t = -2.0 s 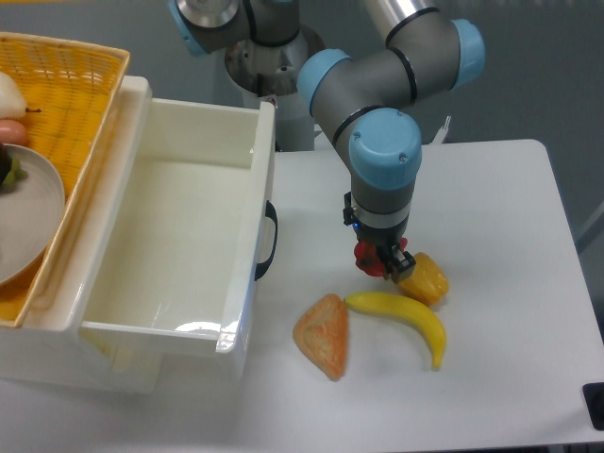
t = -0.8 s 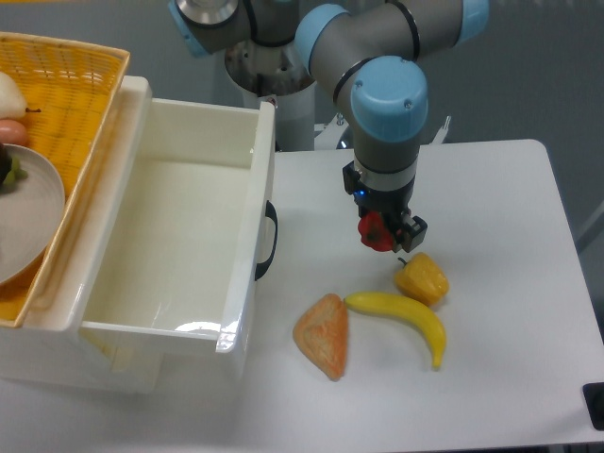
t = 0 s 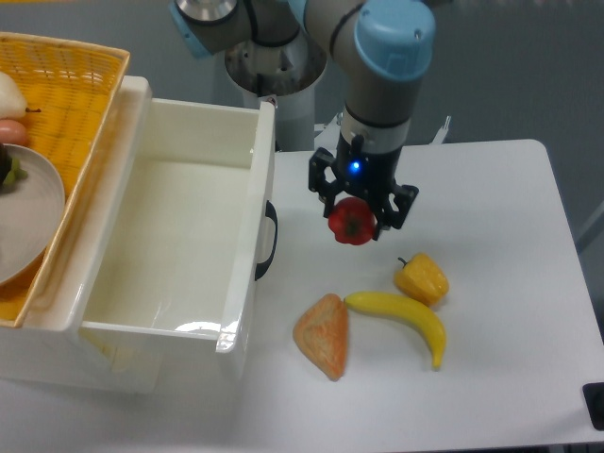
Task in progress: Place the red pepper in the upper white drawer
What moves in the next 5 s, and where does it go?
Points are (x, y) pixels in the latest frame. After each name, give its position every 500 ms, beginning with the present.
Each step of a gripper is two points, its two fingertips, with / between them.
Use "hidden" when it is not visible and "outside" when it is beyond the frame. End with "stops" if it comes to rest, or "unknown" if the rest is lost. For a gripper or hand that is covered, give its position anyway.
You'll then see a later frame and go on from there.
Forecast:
red bell pepper: (352, 220) (315, 200) (280, 188) (241, 184) (213, 174) (201, 171) (193, 182) (192, 189) (188, 195) (185, 201) (184, 203)
gripper: (366, 234)/(334, 220) (329, 213)/(295, 198) (295, 201)/(259, 187) (253, 199)/(219, 182) (227, 188)/(195, 170) (215, 183)/(183, 165) (207, 195)/(176, 176) (207, 202)/(175, 184) (202, 208)/(171, 189) (199, 214)/(168, 195) (199, 215)/(168, 196)

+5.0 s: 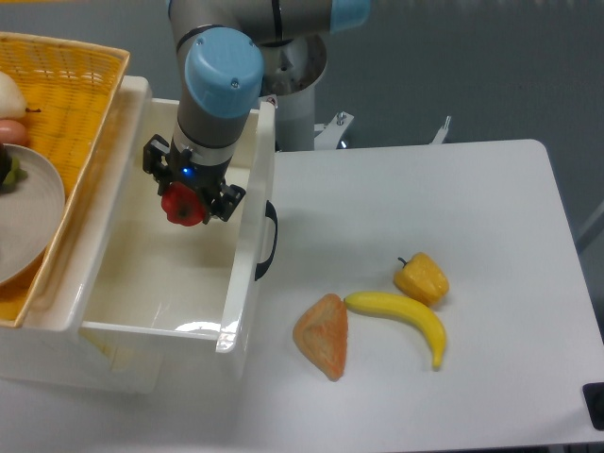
red bell pepper: (184, 203) (178, 207) (176, 208) (176, 209) (176, 211) (176, 211) (176, 211) (176, 211) (176, 211) (181, 222) (188, 228)
gripper: (199, 215)/(168, 196) (194, 219)/(163, 199) (192, 219)/(160, 199) (192, 221)/(161, 200) (192, 222)/(161, 202) (192, 223)/(161, 203) (191, 223)/(160, 202) (191, 223)/(158, 201) (194, 223)/(156, 198) (197, 224)/(155, 196) (199, 223)/(153, 193)

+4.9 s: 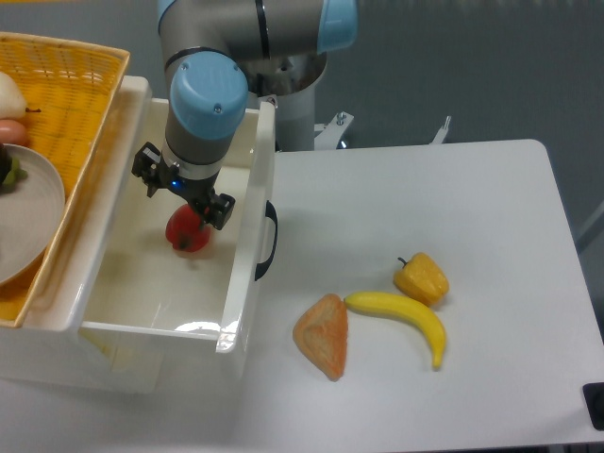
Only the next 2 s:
gripper: (199, 223)/(153, 193) (202, 223)/(159, 195) (211, 213)/(168, 186) (228, 199)/(183, 174) (251, 183)/(202, 159)

